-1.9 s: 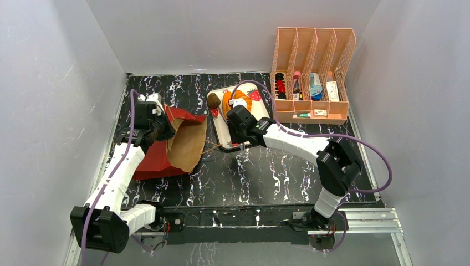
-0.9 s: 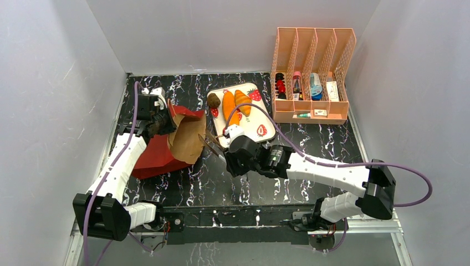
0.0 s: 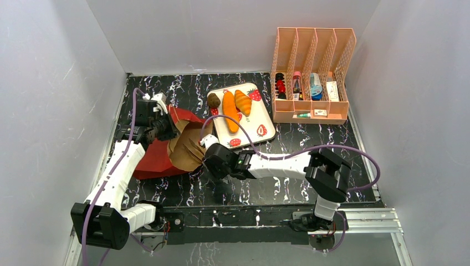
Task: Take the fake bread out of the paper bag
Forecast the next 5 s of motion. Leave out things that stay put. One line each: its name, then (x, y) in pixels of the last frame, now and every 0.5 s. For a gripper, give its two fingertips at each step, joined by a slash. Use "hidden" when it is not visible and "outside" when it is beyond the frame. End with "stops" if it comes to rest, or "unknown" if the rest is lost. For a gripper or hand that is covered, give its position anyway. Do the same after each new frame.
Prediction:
robot's right gripper: (212, 173)/(216, 170) (210, 172)/(217, 166) (206, 171)/(217, 161) (202, 142)/(222, 129) (206, 158)/(223, 146) (205, 170)/(219, 157) (204, 176)/(217, 163) (204, 174)/(216, 163) (205, 173)/(211, 167) (204, 175)/(208, 171) (203, 170)/(206, 167)

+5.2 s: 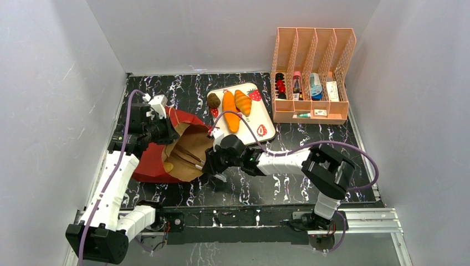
metal tongs: (198, 165) (198, 165) (195, 161) (189, 156) (189, 156) (193, 154) (197, 155) (198, 155) (197, 155) (195, 154) (192, 153)
small yellow bread: (167, 167) (168, 169) (169, 172) (171, 170) (174, 170) stops
robot's left gripper: (179, 136)/(179, 136) (181, 140)/(181, 140) (180, 141)/(180, 141) (182, 139)/(182, 139) (184, 138)/(184, 138) (186, 137)/(186, 137) (188, 140)/(188, 140) stops
robot's right gripper: (203, 170)/(206, 167) (202, 169)/(205, 167) (199, 164)/(203, 163) (194, 161)/(198, 160) (193, 158)/(197, 157) (198, 159)/(202, 159) (203, 157)/(206, 158) (202, 158)/(204, 160) (202, 158)/(204, 160) (203, 160)/(206, 163) (199, 158)/(202, 163)

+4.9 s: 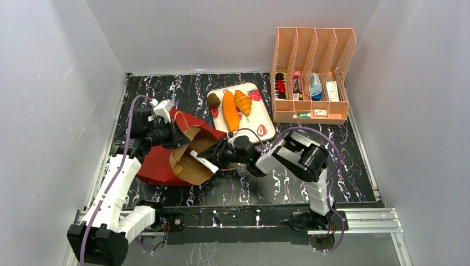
metal tongs: (193, 154) (188, 152) (185, 152) (191, 152) (196, 150) (191, 150) (185, 153) (183, 155) (183, 156) (185, 155) (188, 158)
robot's right gripper: (198, 157)/(200, 162) (192, 154)/(194, 159) (188, 155)/(188, 156) (194, 156)/(195, 158) (202, 154)/(203, 155) (194, 152)/(196, 154) (189, 158)/(191, 161) (188, 157)/(190, 162) (189, 162)/(192, 164) (190, 160)/(194, 159) (191, 165)/(195, 162)

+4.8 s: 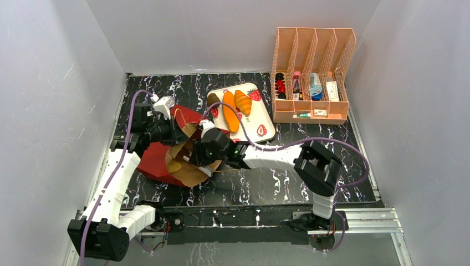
metal tongs: (187, 157) (191, 159) (194, 158) (193, 156) (185, 154) (181, 152) (184, 150) (199, 148) (212, 146) (213, 148) (203, 152)
small yellow bread: (173, 166) (175, 165) (176, 164) (177, 164) (176, 163) (171, 155) (172, 155) (172, 158) (172, 159) (173, 157) hidden
robot's left gripper: (189, 139)/(189, 139) (191, 139)/(191, 139) (192, 139)/(192, 139) (192, 138)/(192, 138) (192, 138)/(192, 138) (189, 135)/(189, 135) (187, 130)/(187, 130) stops
robot's right gripper: (190, 162)/(194, 160) (192, 163)/(197, 161) (198, 162)/(203, 159) (196, 158)/(201, 155) (192, 157)/(197, 154) (191, 152)/(196, 149) (194, 152)/(198, 150) (205, 155)/(209, 152) (216, 153)/(220, 151) (211, 160)/(215, 157) (203, 161)/(207, 158)

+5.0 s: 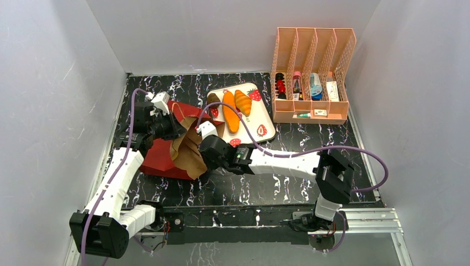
metal tongs: (203, 152) (196, 153) (188, 154) hidden hidden hidden (180, 152) (194, 147) (206, 147) (215, 150) (242, 136)
toast bread slice: hidden hidden hidden hidden hidden hidden hidden hidden (197, 127) (203, 128) (236, 111)
robot's left gripper: (186, 130)/(186, 130) (187, 131)/(187, 131) (187, 132)/(187, 132) (184, 131)/(184, 131) (187, 132)/(187, 132) (186, 131)/(186, 131) (185, 127)/(185, 127) (187, 124)/(187, 124) (183, 122)/(183, 122) (180, 121)/(180, 121) (177, 120)/(177, 120)
robot's right gripper: (205, 161)/(209, 158) (197, 161)/(201, 158) (192, 159)/(196, 156) (188, 160)/(193, 156) (185, 162)/(189, 158) (185, 156)/(190, 152) (197, 150)/(198, 149) (203, 148)/(205, 147) (213, 158)/(215, 157) (221, 161)/(223, 160) (233, 157)/(235, 156)

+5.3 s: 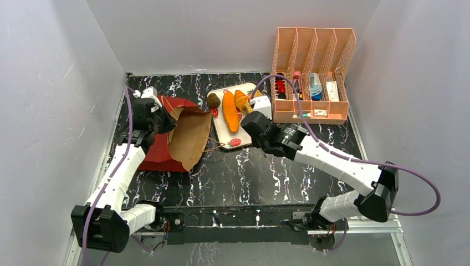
red paper bag: (175, 136) (175, 137) (175, 137) (175, 137) (177, 139) (178, 140) (181, 142) stops
metal tongs: (257, 128) (261, 132) (261, 134) (257, 135) (246, 135) (233, 140) (216, 154) (202, 166) (198, 168) (195, 166) (193, 165)
toast bread slice: (255, 102) (256, 116) (256, 120) (256, 120) hidden hidden hidden (258, 120) stops
robot's left gripper: (175, 121)/(175, 121) (175, 121)/(175, 121) (174, 121)/(174, 121) (174, 123)/(174, 123) (177, 123)/(177, 123) (181, 126)/(181, 126) (183, 127)/(183, 127) (184, 127)/(184, 127) (184, 127)/(184, 127) (185, 129)/(185, 129) (185, 132)/(185, 132)
robot's right gripper: (254, 137)/(256, 137) (258, 139)/(261, 139) (257, 140)/(262, 139) (258, 140)/(263, 139) (250, 129)/(255, 129) (229, 151)/(232, 151) (214, 165)/(217, 165) (205, 170)/(209, 171) (201, 169)/(205, 172) (198, 167)/(202, 170) (191, 163)/(194, 167)

